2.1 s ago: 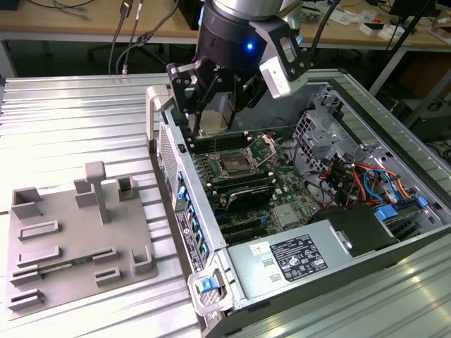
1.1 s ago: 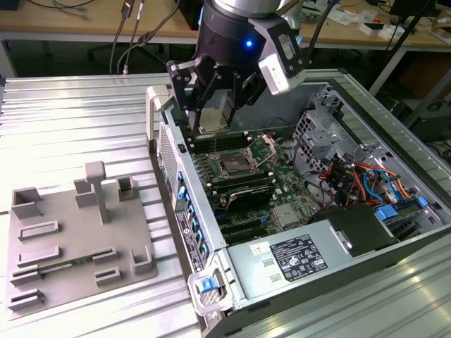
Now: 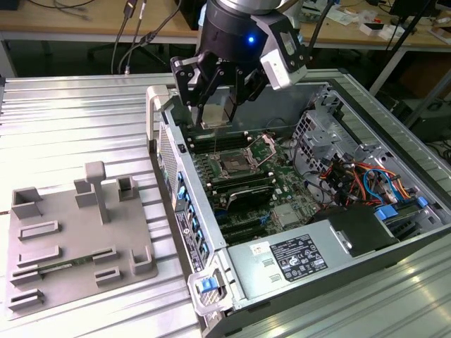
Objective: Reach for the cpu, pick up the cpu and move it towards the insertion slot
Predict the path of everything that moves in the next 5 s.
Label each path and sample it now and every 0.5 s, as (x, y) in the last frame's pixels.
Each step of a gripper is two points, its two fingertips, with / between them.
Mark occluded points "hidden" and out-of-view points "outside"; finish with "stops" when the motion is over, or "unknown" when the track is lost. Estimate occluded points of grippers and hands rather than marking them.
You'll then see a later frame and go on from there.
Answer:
square silver CPU: (214, 115) (219, 114) (222, 113) (224, 112) (226, 111) (229, 109) (232, 108) (234, 107) (236, 106) (239, 105) (241, 104)
gripper: (224, 122)/(198, 125) (229, 119)/(203, 122) (231, 118)/(206, 121) (234, 117)/(208, 120) (236, 116)/(211, 119) (238, 115)/(213, 117) (241, 113)/(216, 116) (242, 113)/(218, 115) (244, 112)/(220, 114) (246, 111)/(222, 113) (249, 110)/(225, 112)

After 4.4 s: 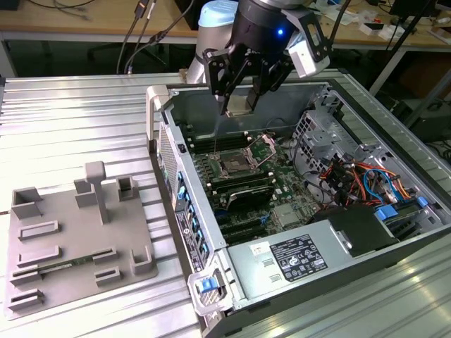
square silver CPU: (238, 106) (241, 105) (243, 104) (244, 103) (245, 103) (247, 101) (249, 100) (253, 99) (251, 96) (253, 93) (255, 90)
gripper: (246, 111)/(222, 114) (248, 110)/(225, 113) (251, 109)/(227, 112) (252, 109)/(229, 111) (252, 109)/(229, 111) (254, 107)/(231, 109) (255, 107)/(232, 109) (259, 105)/(237, 107) (257, 101)/(235, 103) (259, 96)/(237, 98) (262, 96)/(241, 97)

